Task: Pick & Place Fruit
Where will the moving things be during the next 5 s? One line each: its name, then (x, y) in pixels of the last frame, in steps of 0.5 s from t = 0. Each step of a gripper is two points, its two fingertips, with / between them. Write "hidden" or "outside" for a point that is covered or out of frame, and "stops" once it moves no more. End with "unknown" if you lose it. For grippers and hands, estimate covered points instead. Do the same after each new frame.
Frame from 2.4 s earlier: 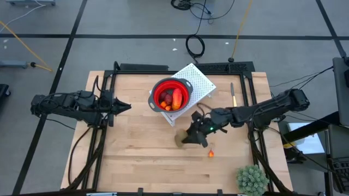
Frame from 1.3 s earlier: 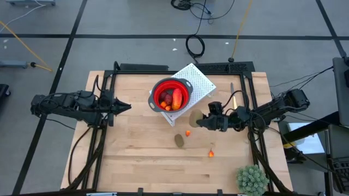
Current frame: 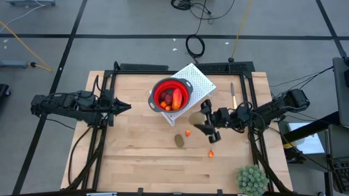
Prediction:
brown kiwi: (196, 119) (183, 110) (178, 100) (179, 88) (178, 92) (177, 95) (178, 96) (178, 99) stops
robot's right gripper: (193, 124)/(191, 115) (178, 114)/(180, 106) (175, 98)/(178, 90) (178, 93)/(180, 85) (178, 98)/(179, 90) (176, 100)/(178, 93) (177, 102)/(179, 93) (177, 102)/(179, 94) (178, 102)/(180, 93) (183, 101)/(184, 94) (190, 99)/(190, 99)

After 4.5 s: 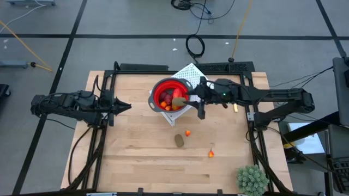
robot's left gripper: (132, 106)/(132, 107) (132, 106)/(132, 107) (137, 108)/(137, 109) (146, 113)/(146, 113) (156, 122)/(156, 122) (168, 133)/(168, 134) (176, 146)/(176, 146) (179, 151)/(179, 151) (182, 146)/(182, 146) stops
robot's right gripper: (183, 101)/(184, 94) (190, 99)/(190, 99) (198, 106)/(198, 106) (213, 109)/(213, 109) (226, 108)/(226, 108) (233, 109)/(233, 109) (235, 111)/(235, 111) stops

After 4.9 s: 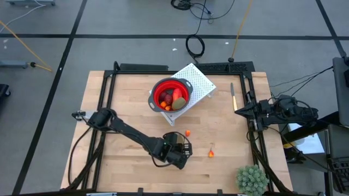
brown kiwi: (179, 140) (179, 140) (179, 140) (179, 140) hidden hidden hidden hidden (173, 150) (181, 149) (186, 151)
robot's left gripper: (183, 147)/(183, 147) (183, 146)/(185, 146) (180, 146)/(188, 146) (179, 142)/(190, 142) (174, 142)/(185, 142) (175, 142)/(186, 142) (173, 141)/(183, 140) (175, 140)/(181, 140) (170, 151)/(176, 152) (175, 148)/(180, 152) (193, 146)/(197, 154)

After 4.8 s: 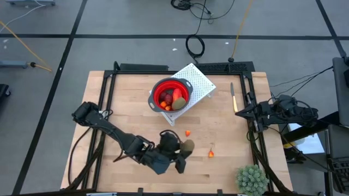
brown kiwi: (187, 148) (185, 156) (183, 165) (180, 168) (175, 147) (169, 127) (183, 125) (186, 117) (176, 100) (173, 87) (170, 82)
robot's left gripper: (187, 145)/(192, 152) (200, 146)/(203, 156) (203, 154)/(199, 167) (188, 170)/(178, 184) (187, 157)/(179, 172) (173, 122)/(167, 136) (179, 121)/(177, 134) (186, 113)/(193, 122) (173, 99)/(180, 105) (165, 75)/(174, 80) (166, 74)/(173, 80)
robot's right gripper: (235, 114)/(235, 114) (233, 116)/(233, 116) (226, 117)/(226, 117) (220, 116)/(220, 116) stops

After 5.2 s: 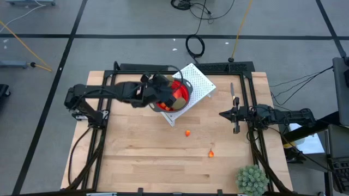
brown kiwi: (168, 81) (171, 82) (172, 85) (172, 87) stops
robot's left gripper: (165, 79)/(171, 85) (169, 80)/(173, 86) (170, 84)/(174, 90) (170, 87)/(173, 93) (170, 87)/(173, 93) (168, 84)/(174, 92) (164, 86)/(172, 93) (169, 101)/(173, 107) (171, 111)/(171, 112) (175, 123)/(175, 124) (182, 135)/(182, 135)
robot's right gripper: (219, 114)/(219, 114) (219, 114)/(219, 114) (219, 114)/(219, 114) (219, 114)/(219, 114) (219, 114)/(219, 114) (219, 114)/(219, 114) (219, 114)/(219, 114) (219, 113)/(219, 113) (219, 114)/(219, 114) (220, 121)/(220, 121) (221, 125)/(221, 125)

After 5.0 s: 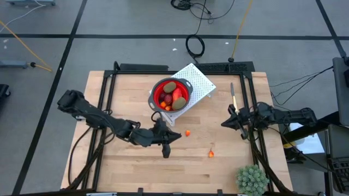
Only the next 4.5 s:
robot's left gripper: (182, 135)/(182, 135) (179, 137)/(179, 137) (170, 134)/(170, 134) (157, 128)/(157, 128) (150, 126)/(150, 126) stops
robot's right gripper: (221, 125)/(221, 125) (222, 128)/(222, 128) (217, 140)/(217, 140) (217, 154)/(217, 154) (213, 157)/(212, 156) (212, 156)/(208, 153) (215, 157)/(209, 152) (214, 158)/(208, 153) stops

